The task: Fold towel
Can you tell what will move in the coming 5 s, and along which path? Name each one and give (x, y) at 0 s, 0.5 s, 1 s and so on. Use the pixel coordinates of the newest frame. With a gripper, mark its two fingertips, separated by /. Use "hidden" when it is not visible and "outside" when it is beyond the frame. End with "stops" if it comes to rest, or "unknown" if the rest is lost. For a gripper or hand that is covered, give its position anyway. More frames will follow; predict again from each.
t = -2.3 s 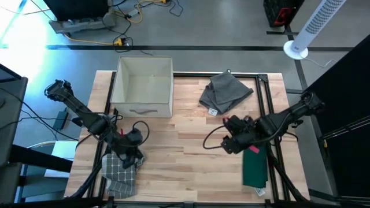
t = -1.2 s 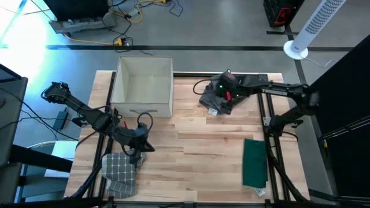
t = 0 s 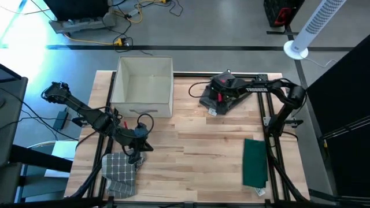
dark gray towel: (224, 94) (224, 94) (224, 95) (212, 107) (201, 119) (209, 127) (217, 124) (210, 121) stops
left gripper: (152, 151)/(153, 150) (151, 151)/(153, 149) (151, 151)/(153, 149) (153, 147)/(154, 145) (155, 143)/(156, 141) (160, 138)/(161, 136) (166, 138)/(167, 136) (174, 144)/(174, 139) (179, 149)/(177, 138) (186, 144)/(182, 133) (190, 141)/(188, 130)
right gripper: (213, 101)/(213, 90) (213, 100)/(213, 94) (213, 99)/(213, 97) (217, 104)/(217, 102) (222, 109)/(221, 107) (227, 92)/(226, 90) (222, 83)/(222, 81) stops

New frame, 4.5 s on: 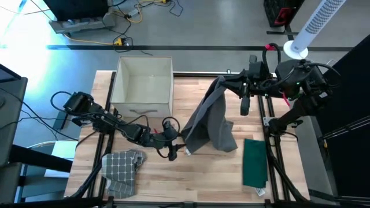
dark gray towel: (210, 121) (210, 121) (206, 122) (191, 124) (181, 130) (176, 140) stops
left gripper: (186, 144)/(182, 133) (190, 141)/(188, 130) (174, 130)/(174, 127) (154, 127)/(153, 124) (143, 138)/(143, 136) (139, 159)/(140, 157) (138, 159)/(139, 157) (140, 157)/(141, 155) (139, 159)/(140, 156) stops
right gripper: (221, 84)/(221, 81) (221, 83)/(221, 80) (222, 84)/(222, 81) (221, 89)/(221, 87) (210, 104)/(210, 102) (193, 125)/(193, 122) (194, 127)/(193, 120) (194, 129)/(192, 121) (185, 131)/(183, 123) (177, 133)/(175, 124) (176, 133)/(174, 124)

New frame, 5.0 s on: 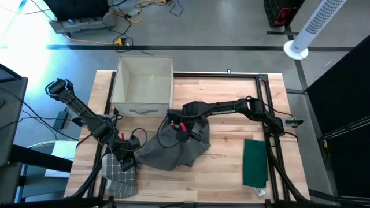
dark gray towel: (176, 142) (176, 143) (176, 142) (176, 141) (178, 139) (181, 134) (174, 134) (179, 134) (182, 128) stops
left gripper: (138, 161)/(138, 158) (138, 161)/(138, 158) (138, 161)/(138, 158) (138, 160)/(139, 158) (140, 156)/(140, 154) (140, 141)/(140, 138) (127, 119)/(127, 116) (113, 110)/(112, 107) (103, 106)/(102, 103) (99, 107)/(98, 105) (92, 108)/(91, 106)
right gripper: (176, 133)/(174, 124) (176, 134)/(174, 126) (176, 131)/(175, 128) (178, 128)/(178, 126) (190, 124)/(189, 122) (217, 116)/(216, 114) (230, 105)/(230, 102) (254, 102)/(254, 99) (271, 102)/(272, 99) (277, 102)/(278, 99) (285, 113)/(285, 110)

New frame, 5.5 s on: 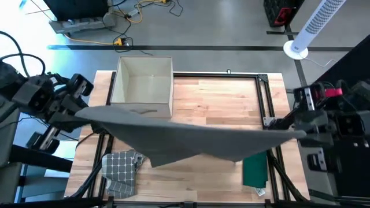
dark gray towel: (184, 138) (184, 150) (186, 157) (190, 147) (187, 146) (185, 146) (184, 147) (184, 148) stops
left gripper: (90, 122)/(90, 120) (91, 124)/(91, 121) (98, 123)/(98, 121) (128, 113)/(127, 111) (130, 118)/(129, 116) (132, 123)/(131, 120) (136, 141)/(136, 139) (140, 159)/(140, 157) (143, 171)/(143, 169) (145, 179)/(145, 174) (150, 172)/(150, 166)
right gripper: (297, 138)/(297, 134) (297, 143)/(297, 139) (291, 138)/(291, 135) (258, 94)/(260, 91) (247, 101)/(248, 99) (235, 109)/(235, 107) (230, 124)/(230, 122) (227, 139)/(227, 137) (227, 151)/(227, 148) (227, 157)/(226, 152) (224, 154)/(222, 146)

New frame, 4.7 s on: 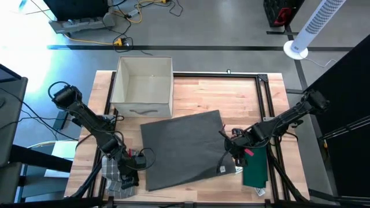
dark gray towel: (186, 150) (186, 150) (186, 150) (186, 151) (188, 153) (188, 154) (190, 155) (193, 157) stops
left gripper: (145, 181)/(146, 173) (153, 166)/(153, 161) (156, 159)/(155, 156) (157, 156)/(157, 149) (159, 155)/(159, 145) (158, 153)/(158, 144) (158, 152)/(158, 144) (160, 153)/(160, 144) (160, 147)/(161, 141) (161, 141)/(162, 138) (162, 141)/(163, 139)
right gripper: (228, 159)/(225, 150) (222, 150)/(220, 143) (221, 148)/(220, 141) (223, 153)/(222, 146) (227, 161)/(226, 152) (224, 159)/(223, 151) (223, 158)/(222, 150) (226, 162)/(224, 153) (231, 147)/(230, 140) (236, 132)/(235, 127) (234, 125)/(233, 118)

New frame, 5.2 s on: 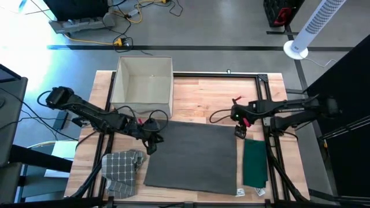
dark gray towel: (193, 157) (194, 157) (194, 156) (193, 157) (193, 157) (192, 158) (189, 162) (189, 170) (188, 178) (188, 182) (188, 183)
left gripper: (162, 142)/(164, 140) (162, 142)/(164, 140) (161, 138)/(161, 133) (161, 129)/(161, 120) (163, 127)/(163, 118) (162, 126)/(162, 123) (159, 132)/(159, 130) (154, 145)/(154, 142) (149, 161)/(149, 159) (146, 174)/(146, 172) (145, 182)/(145, 180)
right gripper: (232, 124)/(231, 116) (228, 128)/(225, 118) (229, 129)/(227, 123) (229, 129)/(228, 127) (229, 129)/(228, 127) (228, 129)/(228, 127) (226, 132)/(226, 130) (228, 144)/(227, 142) (230, 160)/(229, 158) (231, 172)/(230, 169) (231, 179)/(230, 177)

